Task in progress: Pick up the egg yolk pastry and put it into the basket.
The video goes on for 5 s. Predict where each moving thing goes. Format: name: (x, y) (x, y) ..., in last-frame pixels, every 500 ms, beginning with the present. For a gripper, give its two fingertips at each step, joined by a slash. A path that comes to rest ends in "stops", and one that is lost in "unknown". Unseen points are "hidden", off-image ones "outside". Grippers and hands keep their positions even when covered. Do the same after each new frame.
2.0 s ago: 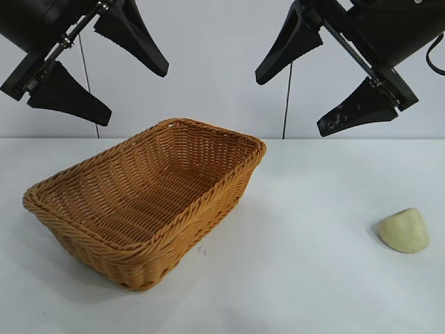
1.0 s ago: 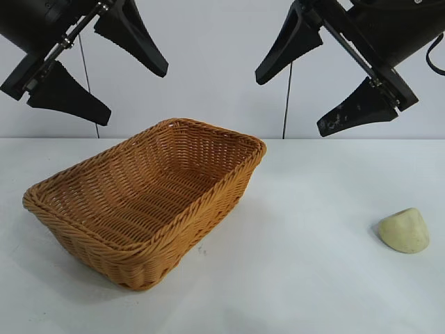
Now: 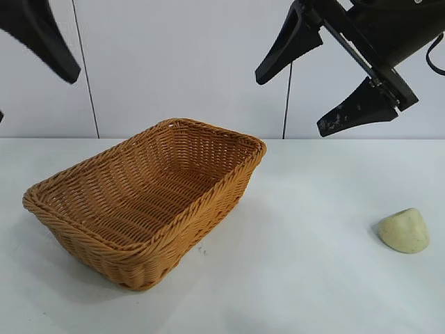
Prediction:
brown wicker basket: (145, 200) (145, 200) (145, 200) (145, 200) (145, 200) (146, 199) (159, 185) (171, 171) (193, 173) (201, 177) (204, 203)
robot's left gripper: (7, 121)/(60, 93) outside/(43, 116) outside/(42, 172) (15, 236)/(64, 190) (36, 274)/(83, 232) (53, 279)/(98, 239) (74, 260)/(87, 249) (69, 224)/(79, 217) (84, 193)/(94, 189) (101, 178)/(110, 176) (108, 205)/(117, 203)

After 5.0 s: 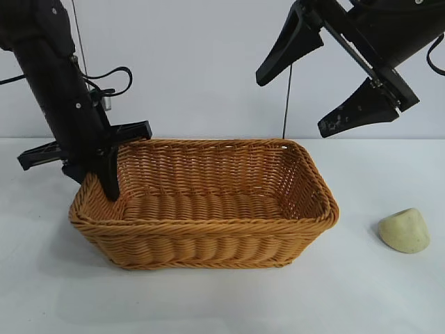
robot's left gripper: (108, 202)/(117, 200) (103, 212)/(126, 207) (90, 180)/(133, 174) (56, 115)/(100, 114) outside/(42, 112) outside outside stops
robot's right gripper: (272, 100)/(312, 133) (272, 100)/(312, 133) (272, 100)/(312, 133) (272, 101)/(312, 134) (272, 102)/(312, 135) (272, 103)/(313, 135) (272, 103)/(313, 135) (272, 103)/(313, 135) (273, 103)/(313, 135) (285, 118)/(327, 144) (375, 163)/(428, 170)

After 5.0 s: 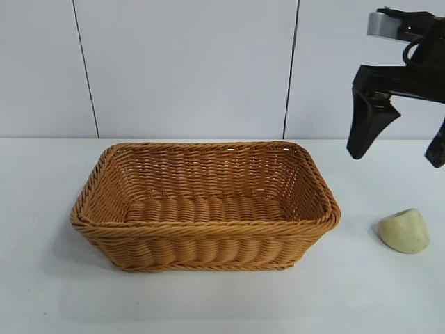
pale yellow egg yolk pastry: (404, 231) (404, 231) (404, 231) (404, 231) (406, 230) (406, 218) (405, 149) (362, 130) (285, 136) (222, 156) (217, 205)
robot's right gripper: (375, 163)/(428, 170) (415, 178)/outside (390, 230)/(439, 242) (395, 233)/(428, 241) (404, 236)/(420, 240) (407, 229)/(418, 231) (405, 154)/(416, 157) (377, 126)/(388, 128) (266, 137)/(276, 137) (217, 156)/(228, 156) (210, 202)/(223, 201)

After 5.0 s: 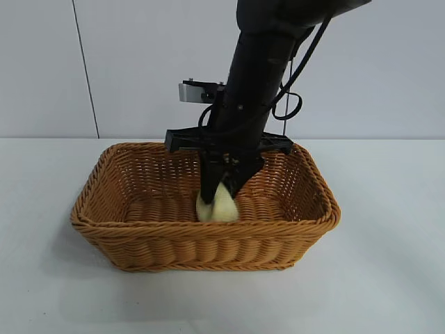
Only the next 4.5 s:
robot's right gripper: (210, 202)/(223, 201) (207, 165)/(245, 161) (271, 127)/(308, 123) (378, 117)/(419, 117) (394, 126)/(437, 126) outside outside stops

